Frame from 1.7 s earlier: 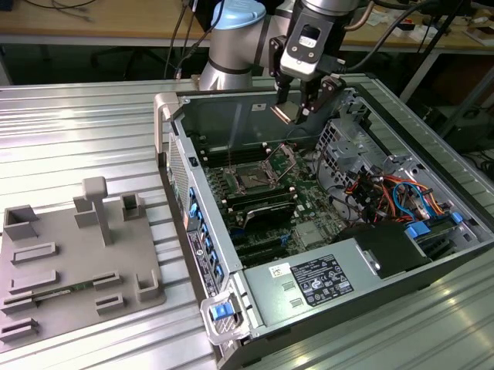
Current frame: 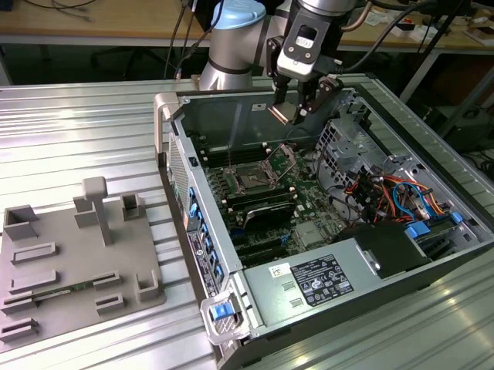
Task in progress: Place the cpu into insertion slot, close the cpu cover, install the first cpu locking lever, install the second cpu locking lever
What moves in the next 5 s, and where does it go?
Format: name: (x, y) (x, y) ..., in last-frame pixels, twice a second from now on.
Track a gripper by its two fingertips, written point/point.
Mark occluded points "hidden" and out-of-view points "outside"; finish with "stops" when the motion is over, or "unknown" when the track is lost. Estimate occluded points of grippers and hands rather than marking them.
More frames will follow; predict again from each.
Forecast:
square CPU chip: (284, 113) (283, 113) (282, 113) (281, 114) (279, 114) (279, 114) (279, 114) (278, 115) stops
gripper: (297, 120)/(280, 104) (296, 120)/(279, 104) (294, 121)/(277, 104) (292, 122)/(277, 105) (292, 122)/(277, 105) (292, 122)/(277, 105) (292, 122)/(277, 105) (291, 122)/(277, 105) (290, 123)/(276, 106) (288, 124)/(275, 106) (287, 126)/(275, 108)

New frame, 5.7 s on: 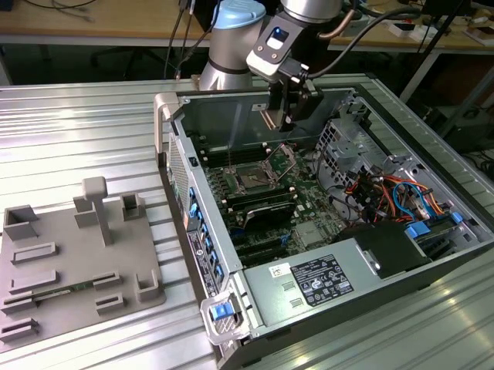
square CPU chip: (274, 119) (274, 119) (273, 120) (273, 121) (273, 122) (272, 123) (271, 128) (269, 131) stops
gripper: (286, 128)/(274, 110) (285, 129)/(274, 111) (285, 129)/(274, 111) (285, 129)/(274, 112) (285, 130)/(274, 112) (284, 132)/(274, 114) (283, 136)/(272, 119) (280, 140)/(269, 123) stops

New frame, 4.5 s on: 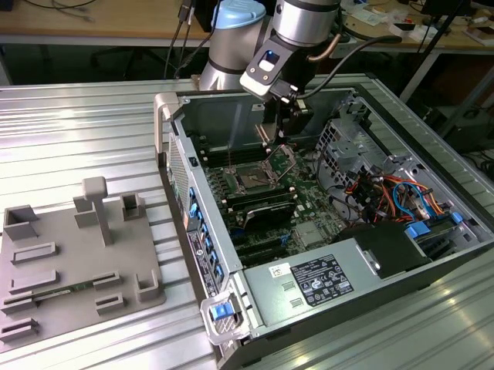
square CPU chip: (269, 133) (269, 133) (268, 133) (266, 135) (262, 139) (260, 141) (258, 143) (257, 143) (257, 143) (256, 145) (255, 149)
gripper: (280, 140)/(269, 123) (280, 141)/(269, 123) (280, 141)/(269, 123) (279, 142)/(269, 125) (276, 145)/(266, 128) (270, 149)/(260, 132) (270, 150)/(259, 133) (268, 150)/(258, 133) (268, 150)/(258, 133) (267, 153)/(257, 136) (266, 157)/(255, 140)

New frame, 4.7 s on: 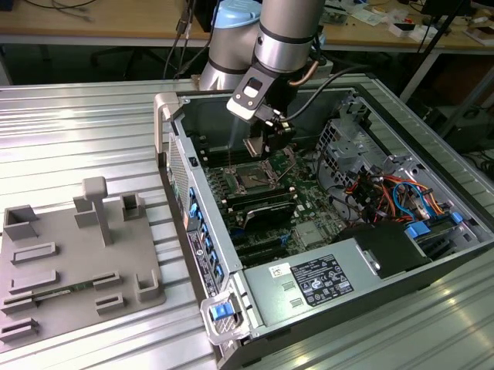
square CPU chip: (255, 146) (255, 152) (254, 157) (253, 162) (252, 163) (252, 164) (252, 165) (251, 166) (251, 168) (250, 171) (250, 173)
gripper: (267, 154)/(256, 138) (265, 159)/(255, 142) (264, 163)/(255, 146) (263, 168)/(254, 152) (262, 170)/(253, 154) (262, 170)/(253, 154) (262, 170)/(253, 154) (261, 171)/(253, 154) (261, 174)/(252, 158) (260, 177)/(251, 161) (259, 178)/(251, 162)

